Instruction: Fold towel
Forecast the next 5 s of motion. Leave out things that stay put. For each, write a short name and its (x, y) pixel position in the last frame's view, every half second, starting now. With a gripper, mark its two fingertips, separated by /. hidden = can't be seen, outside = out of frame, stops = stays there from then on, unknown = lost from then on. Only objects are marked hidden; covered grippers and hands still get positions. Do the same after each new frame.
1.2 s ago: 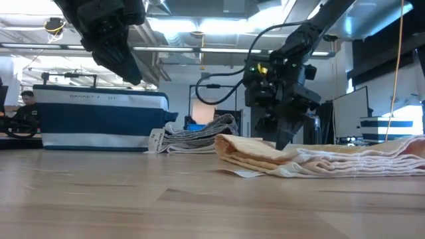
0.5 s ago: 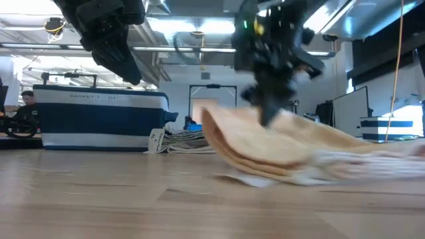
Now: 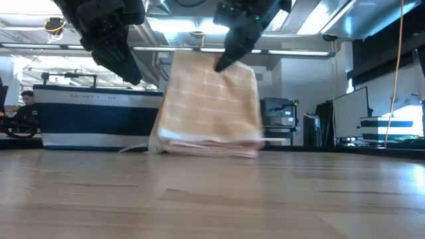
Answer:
folded orange checked towel: (209, 106) (204, 103) (200, 115) (202, 117) (205, 120) stops
robot's left gripper: (138, 83)/(139, 79) (139, 82)/(140, 79) (141, 81)/(143, 78) (141, 81)/(144, 77) (150, 74)/(151, 70) (154, 22)/(154, 21) (145, 21)/(145, 20) (131, 59)/(131, 59) (118, 55)/(118, 55) (115, 60)/(114, 59) (107, 49)/(107, 48)
robot's right gripper: (218, 72)/(218, 72) (213, 79)/(213, 79) (205, 106)/(205, 106) (210, 114)/(211, 111) (229, 62)/(230, 62) (270, 31)/(268, 36) (302, 24)/(302, 25) (315, 34)/(313, 36) (324, 50)/(323, 52) (322, 79)/(321, 80) (325, 73)/(325, 74)

